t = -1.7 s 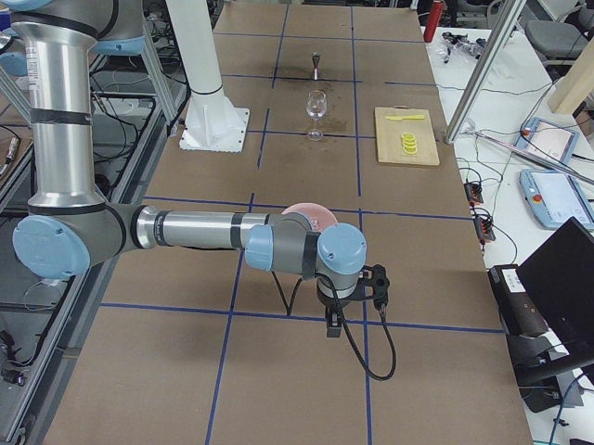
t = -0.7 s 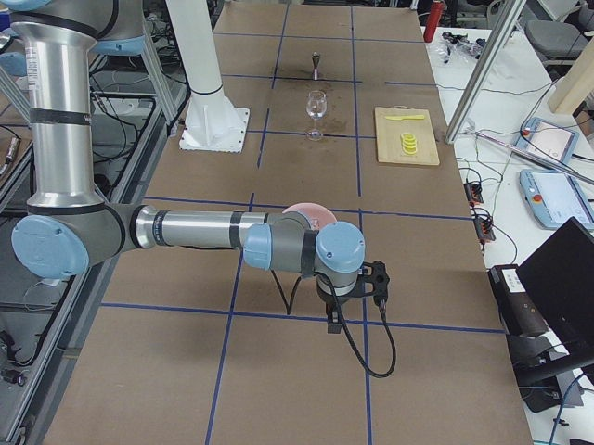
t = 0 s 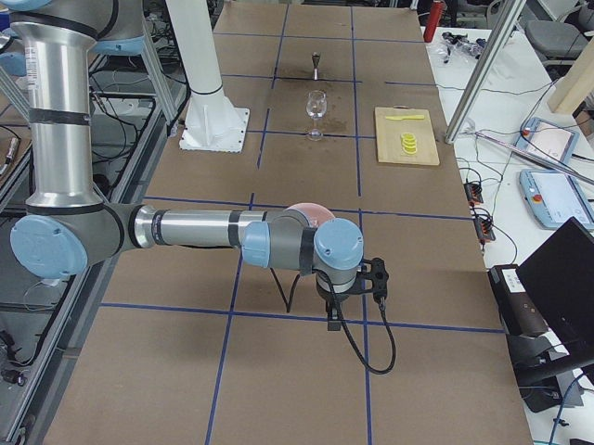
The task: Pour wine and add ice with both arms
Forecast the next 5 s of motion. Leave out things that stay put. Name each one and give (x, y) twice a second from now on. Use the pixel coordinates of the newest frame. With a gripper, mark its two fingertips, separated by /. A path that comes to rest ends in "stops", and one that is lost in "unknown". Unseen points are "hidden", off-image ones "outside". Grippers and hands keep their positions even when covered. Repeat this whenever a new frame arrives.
robot's left gripper: outside/(353, 5) (355, 3)/(350, 11) (333, 5)/(330, 12) (318, 14)/(316, 20) (309, 27)/(308, 34) (301, 40)/(301, 47) (300, 41)/(301, 49) (300, 50)/(301, 59) (304, 59)/(305, 69) (307, 62)/(308, 72) (309, 63)/(310, 72)
robot's right gripper: (332, 285)/(333, 321) (332, 283)/(334, 319) (330, 279)/(332, 314) (332, 277)/(334, 312) (331, 276)/(334, 311) (328, 279)/(329, 314) (332, 266)/(335, 301) (339, 254)/(343, 288) (341, 233)/(342, 264) (340, 214)/(338, 244) (338, 208)/(335, 237)

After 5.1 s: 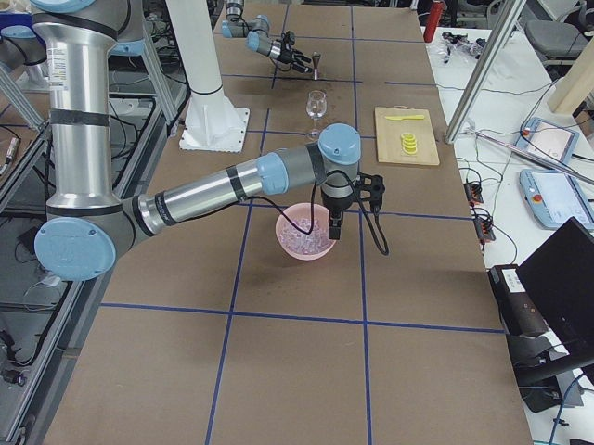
steel jigger: (316, 66) (316, 66) (316, 66) (316, 66) (316, 66) (317, 65) (319, 63) (324, 58) (330, 51) (335, 47) (338, 48)
robot's left gripper: (309, 63)/(311, 73) (312, 63)/(314, 72) (315, 66)/(317, 74) (318, 66)/(320, 72) (319, 67)/(320, 72) (319, 68)/(320, 72) (321, 68)/(322, 70) (326, 62)/(327, 64) (334, 53)/(335, 55) (340, 51)/(341, 53) (343, 53)/(343, 55)

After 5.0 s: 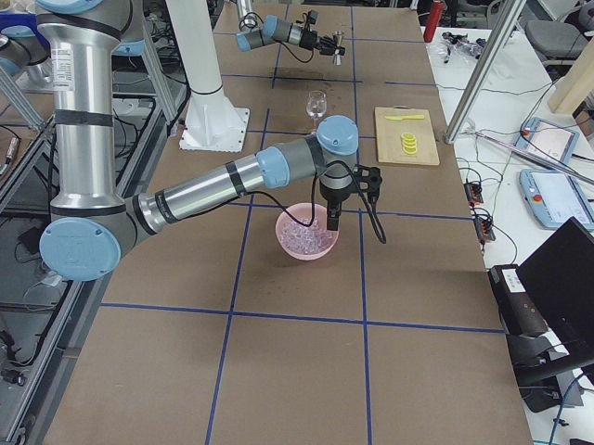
steel jigger: (338, 48) (337, 51) (334, 55) (329, 61) (323, 68) (320, 73) (320, 74) (321, 75) (323, 72) (326, 70) (327, 68)
robot's left gripper: (343, 52)/(343, 55) (342, 57)/(342, 59) (342, 57)/(341, 60) (337, 64)/(336, 67) (331, 72)/(329, 76) (325, 80)/(323, 84) (325, 81)/(323, 85) (328, 79)/(326, 84) (332, 76)/(329, 81) (334, 72)/(331, 77) (335, 69)/(333, 74)
robot's right gripper: (336, 199)/(333, 227) (337, 199)/(335, 227) (340, 197)/(338, 224) (339, 195)/(338, 222) (339, 195)/(337, 222) (339, 193)/(337, 220) (338, 189)/(336, 216) stops

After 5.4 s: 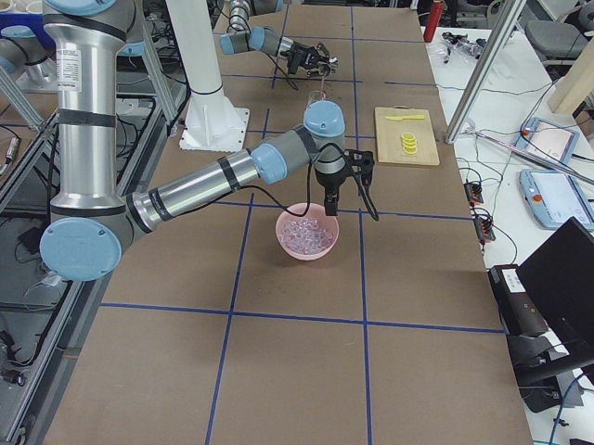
steel jigger: (328, 67) (327, 67) (326, 68) (326, 68) (327, 65) (326, 59) (326, 54) (324, 48) (323, 41) (321, 34) (321, 34)
robot's left gripper: (336, 67)/(334, 72) (335, 67)/(333, 72) (333, 70)/(331, 74) (333, 69)/(331, 74) (334, 66)/(332, 71) (335, 61)/(333, 66) (334, 58)/(332, 62) (329, 49)/(327, 54) (327, 40)/(325, 44) stops
robot's right gripper: (336, 187)/(334, 214) (336, 187)/(334, 214) (336, 187)/(334, 214) (336, 187)/(334, 214) (336, 186)/(334, 212) (337, 185)/(334, 212) (337, 184)/(335, 211) (336, 186)/(334, 212) (325, 194)/(325, 218) (316, 207)/(318, 230) (311, 217)/(314, 240)

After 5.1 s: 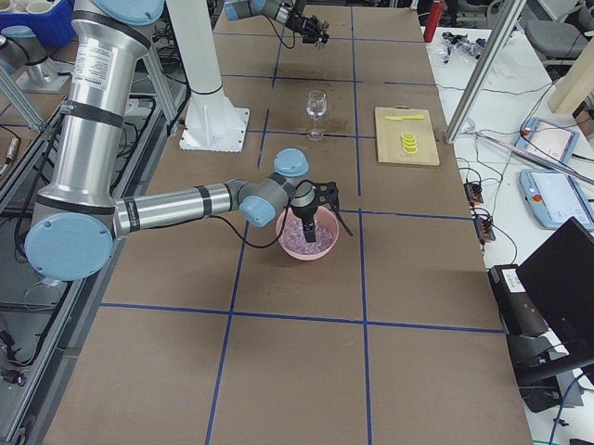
steel jigger: (321, 34) (321, 35) (321, 36) (322, 37) (322, 38) (322, 39) (322, 39) (322, 42) (321, 49) (320, 53) (319, 55)
clear ice cube: (308, 241) (308, 241) (308, 241) (308, 241) (308, 240) (306, 237) (305, 234) (305, 228) (307, 220) (309, 211) (311, 203)
robot's left gripper: (327, 40)/(325, 43) (327, 41)/(325, 45) (326, 42)/(325, 45) (327, 42)/(325, 45) (327, 43)/(326, 47) (327, 43)/(325, 47) (327, 43)/(325, 47) (327, 47)/(326, 51) (326, 55)/(326, 58) (324, 59)/(324, 61) (322, 60)/(322, 62)
robot's right gripper: (310, 217)/(313, 241) (309, 221)/(312, 243) (309, 225)/(311, 244) (309, 226)/(311, 243) (308, 230)/(310, 241) (308, 231)/(309, 242) (308, 233)/(309, 239) (306, 219)/(307, 226) (311, 212)/(311, 219) (313, 202)/(314, 208) (317, 190)/(317, 196)

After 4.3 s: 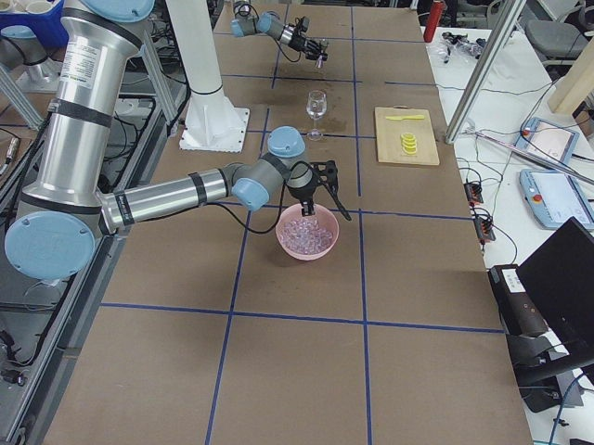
steel jigger: (321, 53) (320, 54) (318, 56) (317, 58) (316, 62) (315, 66) stops
clear ice cube: (308, 215) (310, 206) (313, 198) (314, 194) (313, 193) (313, 193) (313, 193) (313, 193) (313, 189) (314, 176) (314, 164)
robot's left gripper: (325, 58)/(325, 61) (323, 60)/(323, 62) (321, 60)/(321, 63) (320, 62)/(320, 65) (318, 66)/(318, 68) (317, 68)/(316, 71) (316, 68)/(315, 73) (313, 67)/(311, 76) (309, 66)/(306, 75) (302, 64)/(297, 73) (294, 63)/(289, 72)
robot's right gripper: (311, 207)/(312, 213) (316, 195)/(316, 201) (317, 187)/(317, 193) (317, 186)/(317, 192) (317, 184)/(317, 191) (317, 184)/(317, 191) (316, 184)/(317, 191) (316, 185)/(317, 192) (316, 185)/(316, 191) (316, 182)/(316, 189) (316, 165)/(316, 172)

